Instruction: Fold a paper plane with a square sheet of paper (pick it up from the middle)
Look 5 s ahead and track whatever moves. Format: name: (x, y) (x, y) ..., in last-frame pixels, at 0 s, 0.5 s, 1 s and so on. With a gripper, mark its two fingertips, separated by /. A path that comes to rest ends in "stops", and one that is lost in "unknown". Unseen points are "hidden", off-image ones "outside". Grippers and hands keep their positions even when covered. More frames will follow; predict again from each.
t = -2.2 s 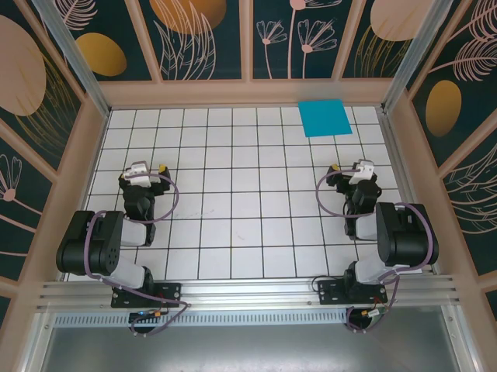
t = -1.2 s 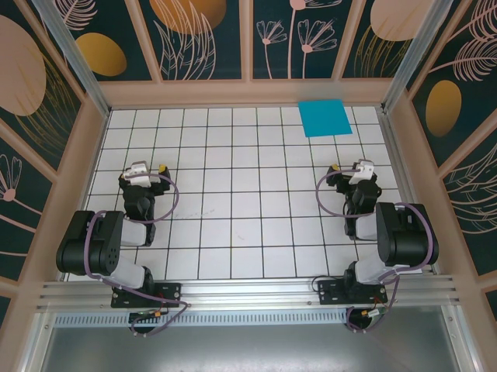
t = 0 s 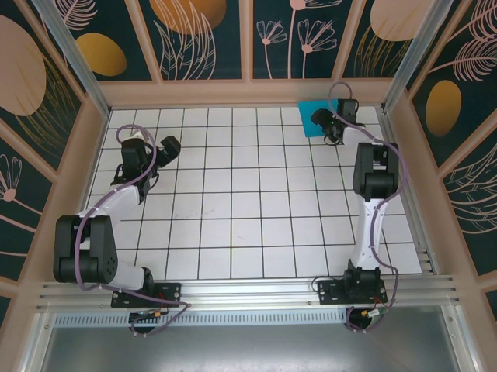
blue square paper sheet: (325, 118) (321, 124) (301, 147) (280, 169) (283, 170) (276, 210) (276, 211) (275, 211) (272, 210) (270, 210) (264, 203)
robot's left gripper: (155, 155)/(174, 142) (159, 160)/(177, 146) (160, 162)/(179, 148) (168, 163)/(186, 150) (173, 167)/(191, 153) (176, 171)/(193, 157) (178, 173)/(195, 159) (178, 175)/(195, 162) (178, 176)/(195, 162) (177, 176)/(195, 162) (184, 183)/(199, 169)
robot's right gripper: (315, 118)/(326, 129) (311, 119)/(323, 130) (291, 158)/(307, 164) (278, 166)/(296, 170) (283, 163)/(301, 168) (279, 198)/(300, 203) (264, 197)/(289, 192) (266, 212)/(287, 201) (267, 216)/(287, 205) (270, 211)/(280, 207) (249, 187)/(252, 188)

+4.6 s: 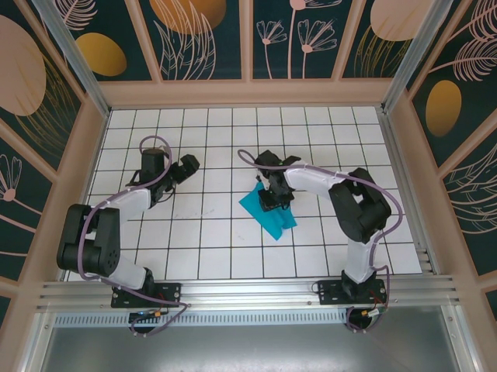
blue square paper sheet: (269, 210) (262, 202) (255, 193) (262, 191) stops
robot's left gripper: (178, 176)/(195, 163) (186, 182)/(201, 168) (195, 181)/(208, 168) (229, 191)/(237, 184) (244, 187)/(249, 183) (252, 186)/(252, 186) (259, 183)/(259, 182) (251, 191)/(251, 191) (249, 192)/(251, 191) (240, 184)/(245, 181) (234, 183)/(239, 180)
robot's right gripper: (267, 208)/(274, 206) (248, 188)/(253, 189) (256, 189)/(269, 192) (263, 184)/(274, 188) (264, 185)/(275, 189) (265, 185)/(276, 190) (274, 182)/(285, 188) (267, 185)/(278, 188) (267, 190)/(276, 191) stops

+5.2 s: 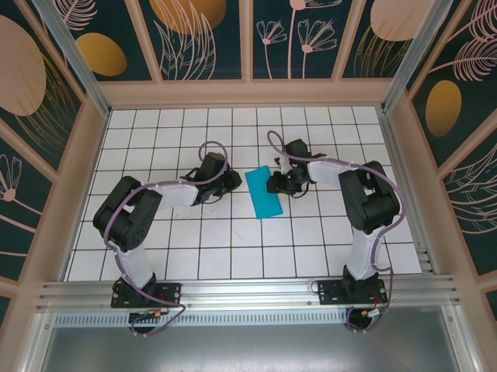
robot's left gripper: (233, 182)/(238, 180) (240, 179)/(244, 177) (246, 184)/(249, 182) (253, 182)/(256, 181) (254, 186)/(256, 185) stops
robot's right gripper: (269, 191)/(277, 192) (269, 192)/(276, 192) (269, 192)/(277, 192) (269, 192)/(277, 193) (269, 193)/(277, 193) (268, 190)/(278, 190) (264, 182)/(265, 182) (269, 191)/(269, 191) (281, 192)/(281, 192) (265, 186)/(265, 186) (276, 179)/(276, 179)

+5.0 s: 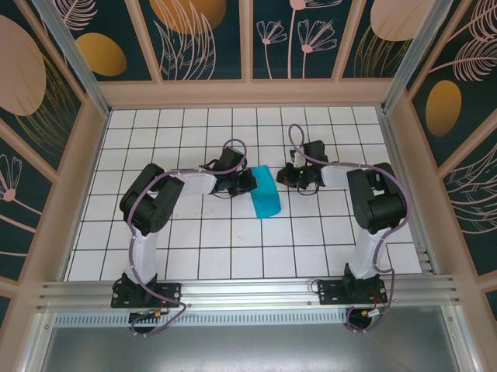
robot's left gripper: (253, 188)/(254, 187) (253, 187)/(254, 187) (253, 188)/(254, 187) (253, 188)/(254, 187) (253, 188)/(254, 187) (253, 188)/(253, 187) (253, 188)/(253, 187) (253, 187)/(253, 187) (253, 188)/(253, 187) (253, 187)/(254, 187) (244, 172)/(251, 169)
robot's right gripper: (276, 179)/(277, 180) (265, 177)/(266, 178) (271, 167)/(271, 167) (266, 166)/(266, 166) (275, 159)/(275, 159) (268, 196)/(268, 196) (274, 207)/(275, 208) (273, 196)/(274, 197) (275, 199)/(275, 199) (285, 213)/(285, 213) (275, 200)/(277, 201)

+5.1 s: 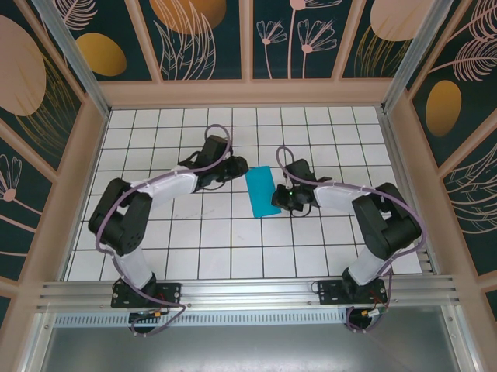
blue square paper sheet: (262, 191) (255, 198) (251, 193) (246, 189) (242, 185) (244, 186) (246, 187) (248, 188) stops
robot's left gripper: (238, 170)/(245, 167) (216, 192)/(223, 188) (206, 194)/(214, 190) (212, 190)/(219, 186) (224, 191)/(230, 188) (236, 197)/(241, 194) (245, 195)/(246, 194) (250, 195)/(250, 195) (249, 201)/(250, 201) stops
robot's right gripper: (274, 202)/(276, 203) (256, 213)/(258, 214) (238, 195)/(239, 196) (247, 170)/(248, 170) (261, 180)/(262, 180) (262, 190)/(264, 191) (255, 196)/(256, 196) stops

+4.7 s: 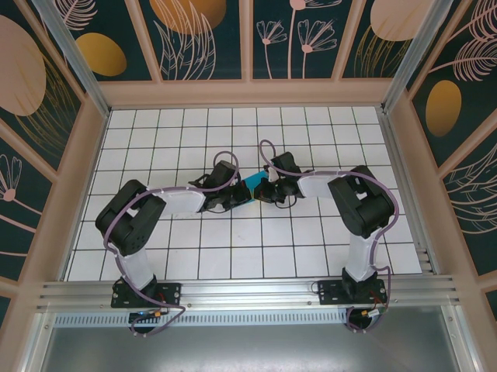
robot's right gripper: (254, 197)/(255, 197) (254, 197)/(255, 197) (262, 192)/(262, 192) (281, 184)/(281, 184) (262, 189)/(262, 189) (275, 187)/(276, 187) (261, 183)/(262, 183) (260, 193)/(261, 193) stops

